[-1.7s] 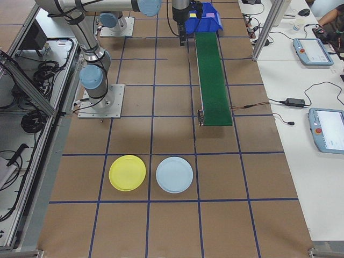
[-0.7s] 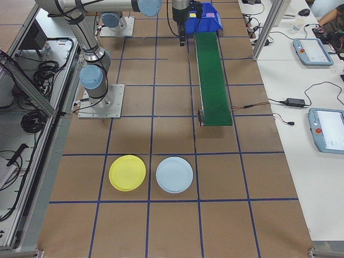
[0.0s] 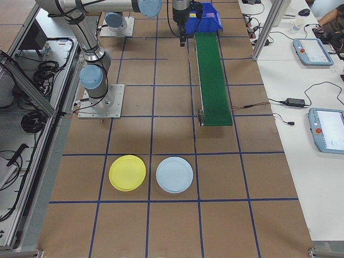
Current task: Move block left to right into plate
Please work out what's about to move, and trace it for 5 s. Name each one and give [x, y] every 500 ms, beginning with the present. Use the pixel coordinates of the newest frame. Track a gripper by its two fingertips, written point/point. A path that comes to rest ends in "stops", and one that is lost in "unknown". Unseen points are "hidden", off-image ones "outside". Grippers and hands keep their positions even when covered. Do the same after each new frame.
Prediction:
purple block: [210, 16] [210, 16] [210, 16] [210, 16] [210, 15] [210, 11] [209, 11] [208, 23] [208, 29] [207, 34] [207, 38]
robot's left gripper: outside [212, 6]/[213, 13] [214, 12]/[214, 19] [213, 18]/[213, 24] [213, 21]/[213, 24] [214, 12]/[214, 15] [212, 6]/[213, 9] [212, 23]/[212, 26] [209, 34]/[209, 39] [208, 28]/[209, 36] [208, 14]/[209, 21]

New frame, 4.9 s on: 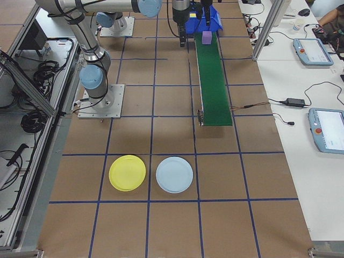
purple block: [207, 38] [207, 41] [208, 44] [208, 47] [209, 50] [209, 54] [210, 57] [210, 61] [210, 64] [211, 68] [212, 72]
yellow block: [193, 16] [193, 16] [193, 16] hidden hidden hidden [193, 16] [199, 10] [204, 9] [203, 20] [203, 31]
robot's left gripper: [208, 18]/[209, 25] [207, 3]/[209, 10] [202, 1]/[203, 8] [197, 8]/[197, 15] [196, 15]/[197, 21] [198, 19]/[198, 25] [197, 22]/[197, 26] [202, 14]/[202, 18] [210, 7]/[210, 11] [212, 20]/[213, 24] [206, 33]/[207, 39]
robot's right gripper: [181, 35]/[183, 46] [181, 35]/[183, 47] [181, 35]/[183, 47] [182, 37]/[184, 49] [191, 45]/[193, 58] [203, 52]/[205, 65] [212, 58]/[212, 71] [214, 60]/[213, 73] [215, 61]/[214, 74] stops

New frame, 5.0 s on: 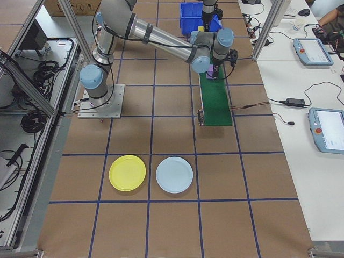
purple block: [212, 72] [213, 74] [215, 77] [211, 90] [200, 118] [183, 144] [175, 159] [170, 171] [172, 170] [174, 170] [175, 170]
yellow block: [203, 31] hidden hidden hidden [205, 46] [205, 49] [206, 52] [206, 56] [207, 59] [207, 63] [208, 67]
robot's left gripper: [206, 33]/[207, 39] [206, 32]/[207, 40] [208, 21]/[210, 27] outside/[203, 5] outside outside outside stops
robot's right gripper: [216, 63]/[215, 76] [216, 73]/[215, 78] [219, 75]/[220, 79] [217, 82]/[219, 85] [203, 114]/[205, 118] [185, 140]/[188, 147] [174, 158]/[177, 168] [171, 161]/[177, 177] [173, 161]/[179, 177] [183, 133]/[187, 148] [198, 96]/[201, 110]

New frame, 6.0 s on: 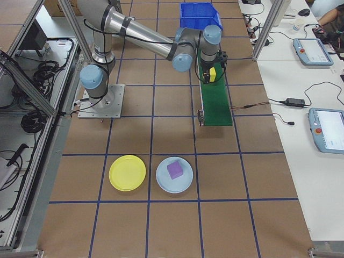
yellow block: [210, 75] [210, 79] [210, 83] [211, 86] [201, 103] [189, 124] [177, 144] [149, 163] [134, 169] [131, 170] [130, 170]
robot's right gripper: [204, 71]/[206, 83] [209, 72]/[210, 85] [211, 73]/[212, 86] [210, 82]/[211, 89] [210, 89]/[211, 94] [204, 104]/[207, 109] [175, 143]/[177, 150] [147, 161]/[147, 169] [135, 165]/[134, 173] [132, 160]/[128, 178] [136, 158]/[133, 176]

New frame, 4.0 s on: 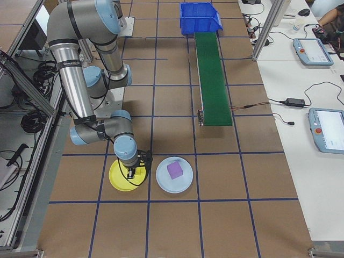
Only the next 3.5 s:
robot's right gripper: [134, 164]/[133, 174] [132, 160]/[129, 178] [137, 158]/[134, 175] [161, 132]/[160, 148] [176, 88]/[175, 101] [178, 53]/[178, 64] [176, 39]/[177, 49] [177, 37]/[177, 47]

